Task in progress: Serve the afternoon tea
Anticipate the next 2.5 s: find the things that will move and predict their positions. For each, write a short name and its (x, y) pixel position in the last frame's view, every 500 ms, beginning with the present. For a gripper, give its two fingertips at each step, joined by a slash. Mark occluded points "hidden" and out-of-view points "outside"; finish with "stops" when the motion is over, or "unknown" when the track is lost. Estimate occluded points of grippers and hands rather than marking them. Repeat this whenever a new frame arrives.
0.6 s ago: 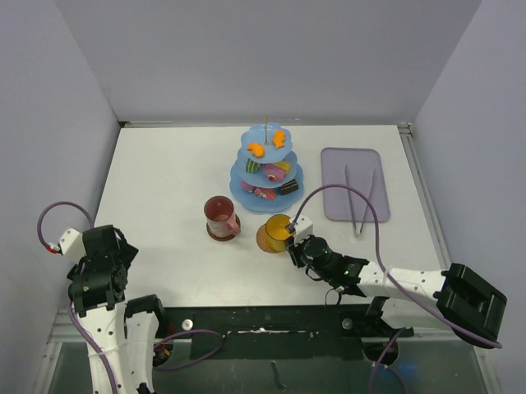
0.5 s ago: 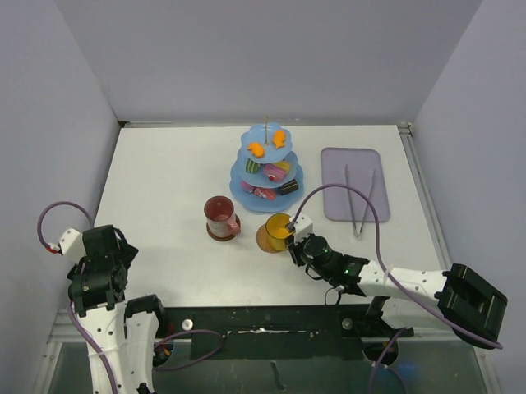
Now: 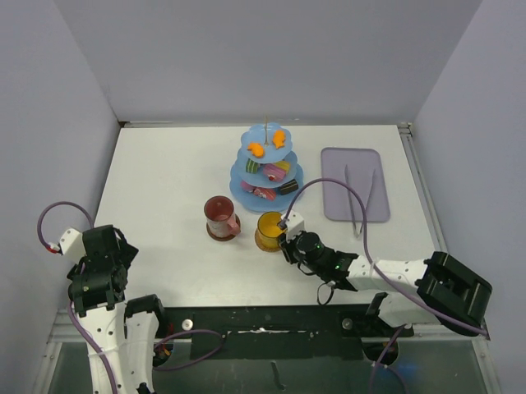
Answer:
robot's left gripper: (107, 276)/(124, 253) (107, 276)/(124, 253) (108, 276)/(124, 253) (107, 262)/(125, 238) (104, 230)/(123, 207) (87, 205)/(111, 183)
robot's right gripper: (279, 242)/(283, 239) (281, 239)/(285, 236) (280, 240)/(290, 232) (287, 221)/(310, 212) (303, 192)/(337, 192) (359, 167)/(391, 179)

